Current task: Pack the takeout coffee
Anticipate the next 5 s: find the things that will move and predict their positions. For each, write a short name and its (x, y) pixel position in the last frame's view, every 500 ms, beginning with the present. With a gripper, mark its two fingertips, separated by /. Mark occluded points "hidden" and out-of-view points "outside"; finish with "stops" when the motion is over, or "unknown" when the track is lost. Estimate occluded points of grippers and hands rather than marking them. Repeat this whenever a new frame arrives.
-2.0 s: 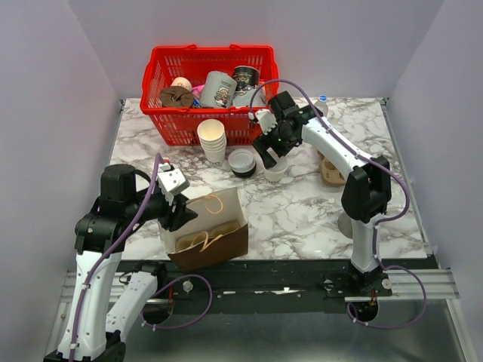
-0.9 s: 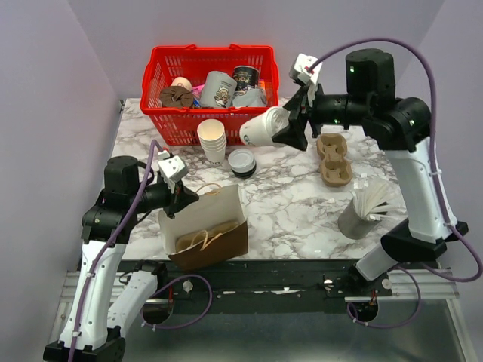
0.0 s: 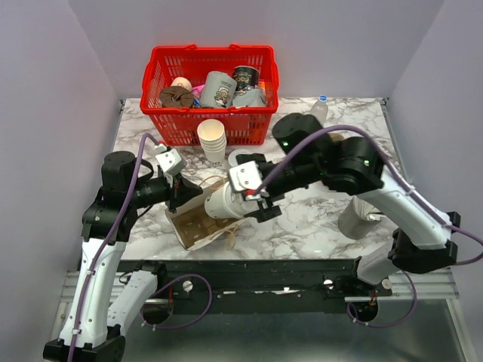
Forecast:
brown paper bag: (205, 216) (206, 220) (206, 224) (206, 226) (207, 220) (208, 214) (211, 217) (217, 227) (216, 222) (215, 218) (213, 215)
robot's left gripper: (203, 189)/(203, 189) (204, 197)/(204, 197) (206, 197)/(206, 197) (210, 199)/(210, 199) (210, 197)/(210, 197) (206, 189)/(208, 191) (203, 201)/(203, 201) (210, 208)/(211, 212) (210, 205)/(211, 205) (210, 200)/(210, 200) (209, 198)/(209, 198)
robot's right gripper: (244, 214)/(232, 180) (223, 219)/(212, 189) (230, 222)/(215, 195) (233, 225)/(216, 201) (230, 221)/(214, 198) (227, 214)/(212, 192) (233, 222)/(217, 200) (240, 231)/(227, 208) (238, 222)/(227, 199) (234, 219)/(223, 195) (229, 218)/(218, 195)

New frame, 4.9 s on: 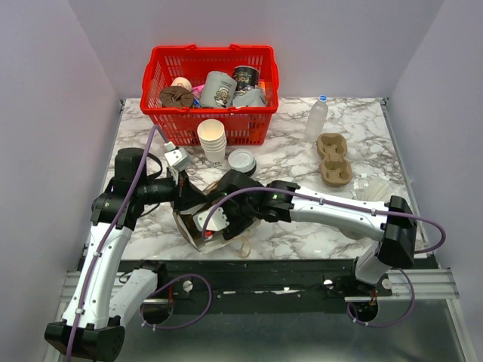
white lidded coffee cup: hidden hidden hidden hidden hidden hidden hidden (218, 206) (216, 203) (213, 199) (211, 193)
brown paper bag: (214, 216) (212, 211) (212, 212) (213, 213) (218, 218) (220, 211) (217, 206) (212, 202) (209, 200) (204, 197) (200, 193)
robot's left gripper: (210, 198)/(210, 198) (207, 196)/(207, 196) (204, 192)/(204, 192) (205, 193)/(205, 193) (209, 196)/(209, 196) (208, 193)/(208, 193) (206, 188)/(206, 188) (206, 189)/(206, 189) (206, 187)/(206, 187) (195, 173)/(202, 181) (183, 163)/(196, 173)
robot's right gripper: (230, 219)/(219, 196) (227, 217)/(216, 194) (227, 222)/(213, 201) (227, 222)/(213, 201) (231, 227)/(217, 202) (233, 222)/(222, 196) (231, 208)/(222, 180) (221, 194)/(220, 189) (222, 196)/(222, 196) (220, 186)/(220, 186) (217, 176)/(217, 176)

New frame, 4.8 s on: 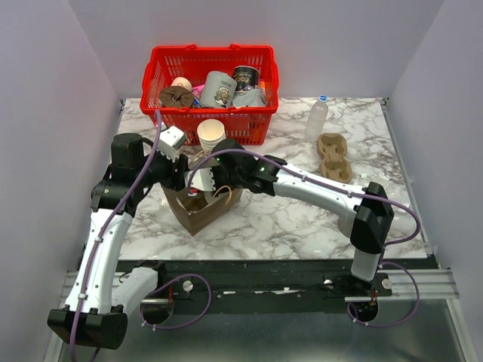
white lidded coffee cup: (211, 196) (209, 188) (208, 183) stops
brown paper bag: (201, 195) (200, 189) stops
white wrapped straw: hidden hidden hidden (365, 206) hidden hidden hidden (365, 207) (330, 180) (286, 147) (243, 114)
robot's left gripper: (184, 165)/(196, 174) (178, 150)/(195, 162) (167, 127)/(190, 144) (172, 124)/(195, 142) (177, 129)/(198, 148) (176, 131)/(197, 150) (177, 132)/(198, 152) (179, 132)/(200, 151) (182, 126)/(202, 144) (175, 113)/(197, 130) (150, 113)/(177, 128)
robot's right gripper: (217, 178)/(217, 178) (216, 170)/(216, 169) (256, 135)/(270, 111) (350, 185)/(363, 172) (354, 212)/(361, 202) (363, 212)/(369, 203) (365, 213)/(367, 208) (363, 196)/(363, 196) (366, 155)/(366, 155) (332, 102)/(332, 102) (245, 69)/(245, 69)

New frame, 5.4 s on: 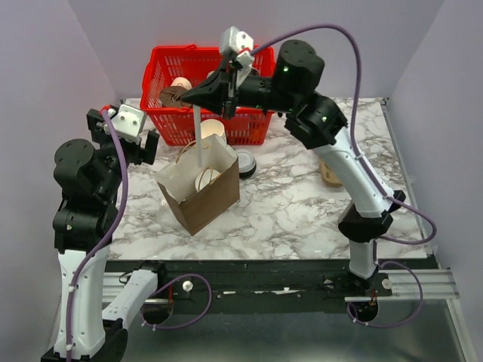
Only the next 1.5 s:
white wrapped straw: (198, 136) (188, 164) hidden hidden
robot's left gripper: (122, 114)/(155, 127) (114, 120)/(148, 132) (135, 119)/(167, 131) unknown
robot's right gripper: (180, 98)/(180, 98) (161, 140)/(166, 107) (249, 118)/(275, 94) unknown

